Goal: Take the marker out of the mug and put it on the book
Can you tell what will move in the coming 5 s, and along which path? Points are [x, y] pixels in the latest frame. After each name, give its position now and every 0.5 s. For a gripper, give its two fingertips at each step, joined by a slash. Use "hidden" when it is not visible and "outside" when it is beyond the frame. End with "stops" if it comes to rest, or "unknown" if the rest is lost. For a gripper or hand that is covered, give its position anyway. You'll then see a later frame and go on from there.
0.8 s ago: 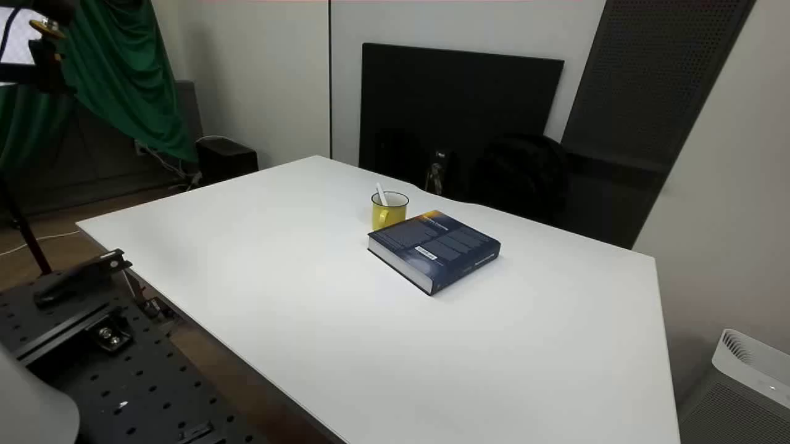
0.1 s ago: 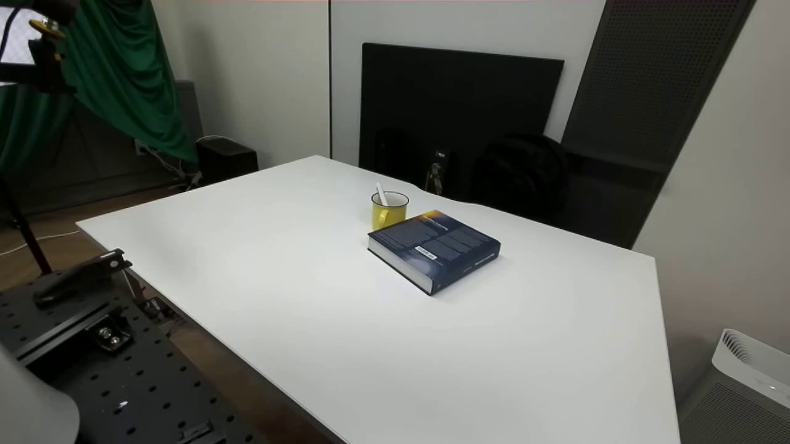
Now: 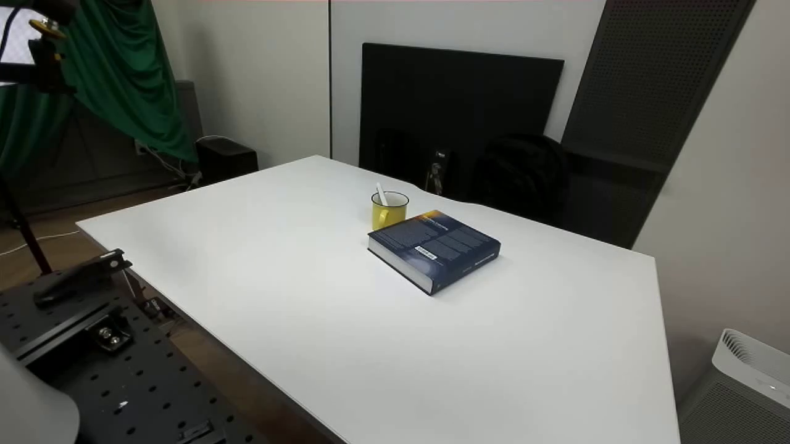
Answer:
gripper: outside [428, 6]/outside [428, 112]/[368, 105] [430, 136]/[383, 135] [429, 137]/[388, 141] [425, 132]/[385, 135] [424, 133]/[385, 138] [414, 157]/[379, 166] [410, 167]/[379, 176] [404, 170]/[376, 180] [399, 176]/[372, 186]

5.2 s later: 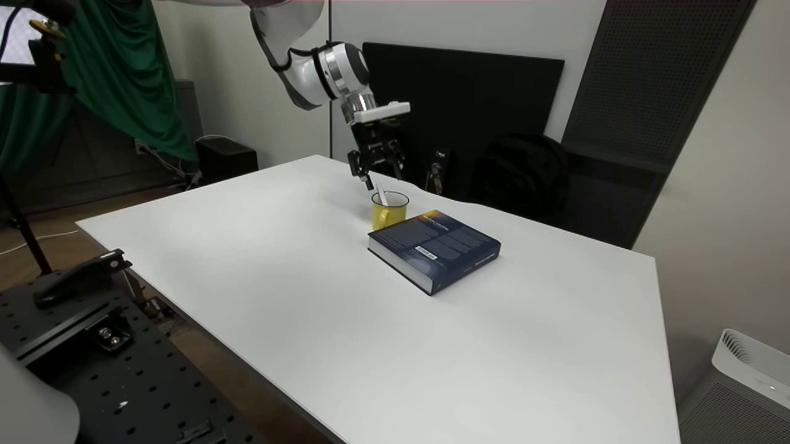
white marker with blue cap: [386, 205] [386, 205] [386, 205] [387, 205] [390, 200] [392, 188] [414, 156] [436, 158] [450, 194] [448, 228] [445, 236]
gripper: [400, 179]/[373, 189] [399, 183]/[372, 193] [398, 182]/[372, 193] [394, 187]/[374, 196] [386, 191]/[379, 194] [390, 180]/[385, 182] [411, 132]/[406, 134] [436, 139]/[430, 141] [454, 179]/[447, 180] [450, 203]/[441, 204] [455, 201]/[427, 204]

